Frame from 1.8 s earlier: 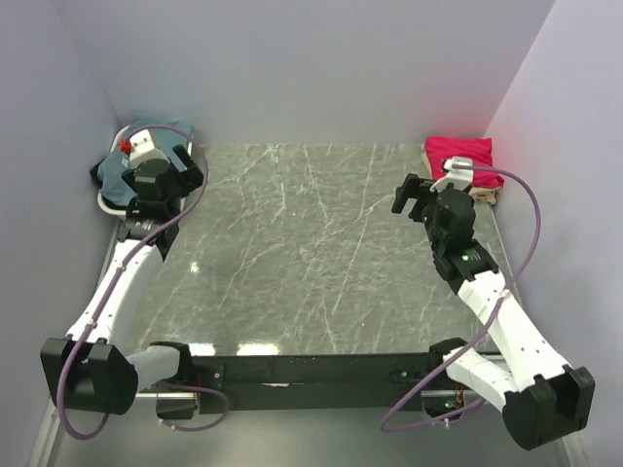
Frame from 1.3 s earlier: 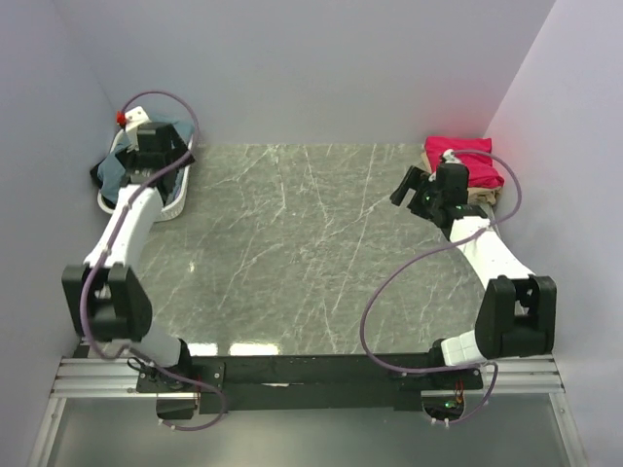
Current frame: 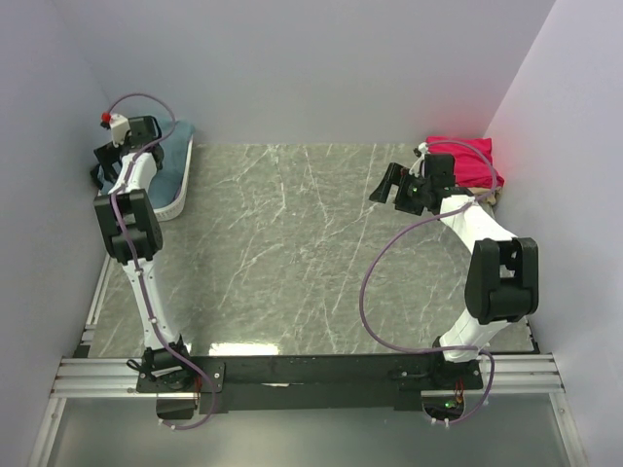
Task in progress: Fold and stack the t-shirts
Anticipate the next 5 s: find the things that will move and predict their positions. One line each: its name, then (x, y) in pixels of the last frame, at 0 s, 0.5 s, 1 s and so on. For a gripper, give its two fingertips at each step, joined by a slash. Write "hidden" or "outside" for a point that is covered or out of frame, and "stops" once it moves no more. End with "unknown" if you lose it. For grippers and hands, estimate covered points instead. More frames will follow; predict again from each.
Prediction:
blue-grey t-shirt: (148, 161) (151, 155) (155, 149) (208, 168) (311, 214) (347, 252) (346, 275) stops
robot's left gripper: (106, 179)/(130, 165) (119, 181)/(119, 181) (130, 145)/(130, 145) (232, 97)/(232, 97) (321, 154)/(321, 154) (295, 244)/(298, 245) (259, 255)/(287, 254) (223, 252)/(255, 240) (203, 249)/(233, 232) (195, 250)/(225, 231) (192, 250)/(221, 230)
robot's right gripper: (371, 198)/(394, 206) (368, 200)/(391, 208) (365, 201)/(387, 208) (361, 202)/(383, 209) (384, 183)/(411, 189) (391, 196)/(420, 203) (347, 238)/(374, 234) (313, 265)/(338, 251) (287, 269)/(307, 247) (268, 266)/(283, 243) (285, 274)/(288, 268)

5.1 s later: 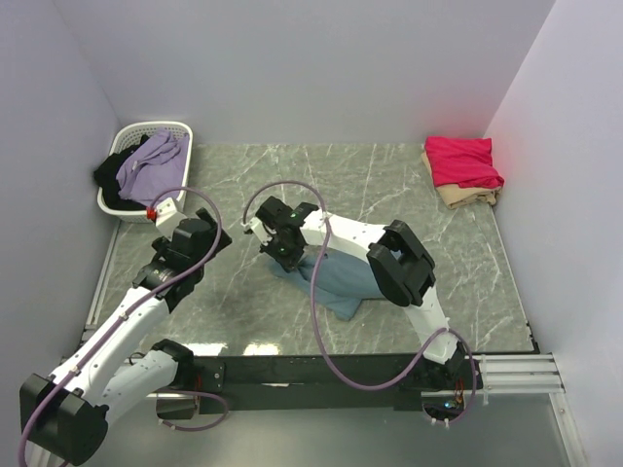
blue-grey t-shirt: (346, 275) (332, 244) (295, 177) (351, 255) (368, 266) (370, 265) (369, 260) (346, 244) (317, 223) (318, 245) (331, 270)
robot's left gripper: (192, 250)/(220, 230) (191, 249)/(220, 229) (190, 246)/(219, 226) (208, 233)/(237, 217) (273, 262)/(299, 255) (299, 280)/(320, 274) (316, 280)/(316, 280) (263, 200)/(263, 200) (197, 187)/(197, 187) (170, 184)/(173, 183) (230, 197)/(233, 197)
robot's right gripper: (288, 269)/(288, 269) (287, 182)/(287, 182) (334, 100)/(334, 100) (376, 199)/(376, 199) (399, 188)/(399, 188) (402, 186)/(402, 186) (409, 183)/(409, 183) (420, 180)/(420, 180) (439, 176)/(439, 176) (446, 168)/(446, 168) (408, 170)/(408, 170)

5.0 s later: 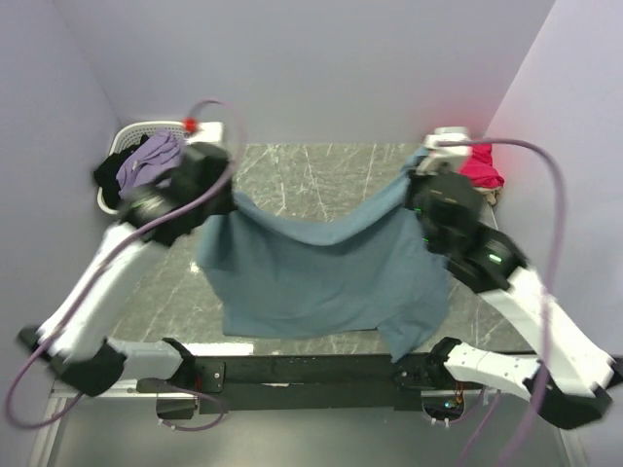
blue-grey t-shirt: (331, 270) (324, 257) (323, 235) (322, 226) (322, 226) (322, 226) (322, 226) (322, 226) (321, 223) (325, 222) (328, 252)
robot's left gripper: (227, 194)/(230, 194) (241, 181)/(242, 181) (211, 164)/(240, 159) (224, 185)/(255, 177) (223, 269)/(252, 256) (217, 291)/(243, 273) (216, 298)/(242, 279) (223, 287)/(232, 281) (226, 278)/(226, 278) (213, 222)/(213, 222) (151, 207)/(152, 207)
robot's right gripper: (413, 168)/(413, 168) (408, 169)/(408, 169) (379, 152)/(407, 154) (404, 159)/(437, 166) (402, 239)/(430, 252) (397, 272)/(421, 290) (395, 279)/(418, 296) (402, 284)/(406, 287) (403, 270)/(403, 270) (419, 225)/(419, 225) (491, 214)/(491, 214)

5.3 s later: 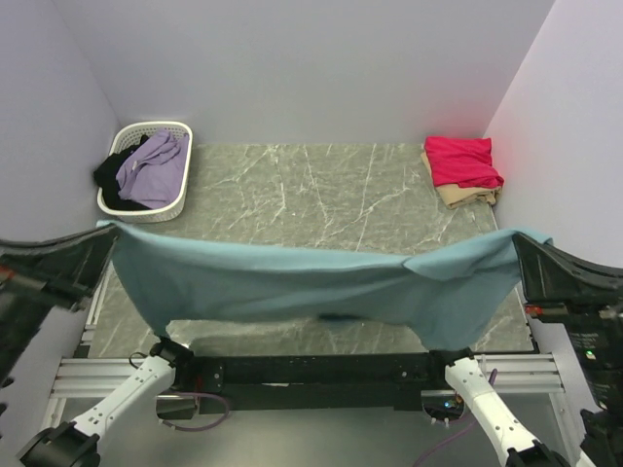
blue-grey t-shirt: (329, 282) (382, 331) (386, 336) (387, 335) (387, 335) (387, 336) (388, 336) (389, 336) (389, 336) (389, 335) (367, 311)
robot's left gripper: (119, 221)/(121, 222) (175, 210)/(182, 210) (258, 270)/(275, 270) (280, 283)/(297, 282) (314, 318)/(332, 321) (337, 324)/(354, 327) (343, 344)/(360, 348) (348, 342)/(364, 346) (349, 342)/(363, 345) (355, 338)/(355, 338) (305, 250)/(305, 250)
robot's right gripper: (519, 224)/(519, 224) (454, 196)/(454, 196) (429, 189)/(429, 189) (422, 188)/(422, 188) (423, 190)/(423, 190) (422, 195)/(422, 195) (435, 194)/(435, 194) (435, 197)/(435, 197) (436, 197)/(436, 197) (436, 198)/(436, 198) (444, 197)/(444, 197)

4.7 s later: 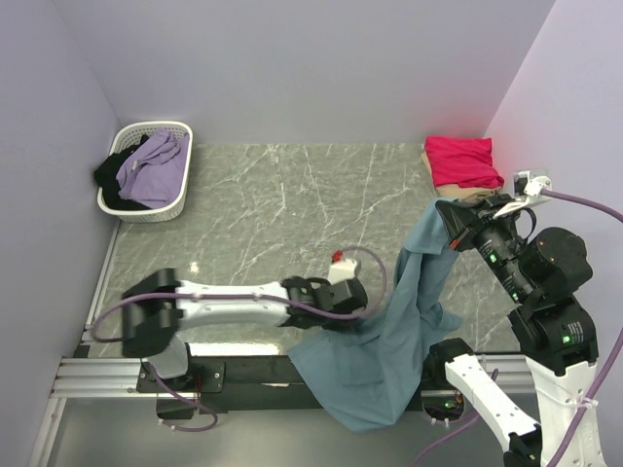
blue-grey t-shirt: (389, 334) (356, 299) (323, 265) (316, 222) (320, 237) (307, 260) (306, 251) (319, 284) (320, 286) (320, 264) (323, 239)
robot's left gripper: (347, 321)/(347, 321) (269, 237)/(269, 237) (190, 204)/(190, 204) (200, 160)/(200, 160) (102, 176)/(102, 176) (76, 189)/(76, 190) (119, 176)/(119, 176) (36, 242)/(36, 243) (185, 167)/(186, 167) (239, 167)/(240, 167) (236, 164)/(236, 164)
robot's right gripper: (438, 197)/(438, 197) (448, 195)/(448, 195) (451, 177)/(451, 177) (440, 149)/(440, 149) (539, 184)/(539, 184) (559, 184)/(559, 184) (509, 154)/(509, 154) (591, 224)/(591, 224) (448, 133)/(448, 133) (379, 152)/(379, 152) (379, 121)/(379, 121)

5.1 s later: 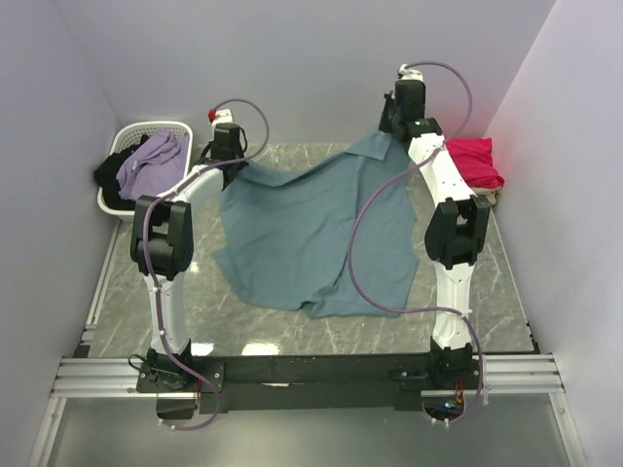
blue-grey t-shirt: (323, 235) (319, 231) (319, 235) (319, 237) (319, 238) (318, 238) (318, 238) (318, 238) (316, 235) (308, 229) (307, 229)
robot's left gripper: (235, 159)/(235, 159) (216, 170)/(216, 170) (223, 184)/(223, 184) (208, 171)/(210, 170) (215, 196)/(217, 195) (227, 174)/(234, 172) (240, 192)/(249, 188) (239, 187)/(249, 183) (239, 178)/(249, 174) (223, 172)/(236, 165) (242, 167)/(259, 162)
robot's right gripper: (385, 121)/(385, 121) (387, 150)/(387, 150) (388, 171)/(388, 171) (391, 180)/(391, 180) (388, 199)/(393, 200) (388, 179)/(403, 182) (382, 183)/(395, 187) (383, 186)/(395, 191) (384, 177)/(394, 183) (394, 168)/(405, 175) (399, 151)/(412, 156)

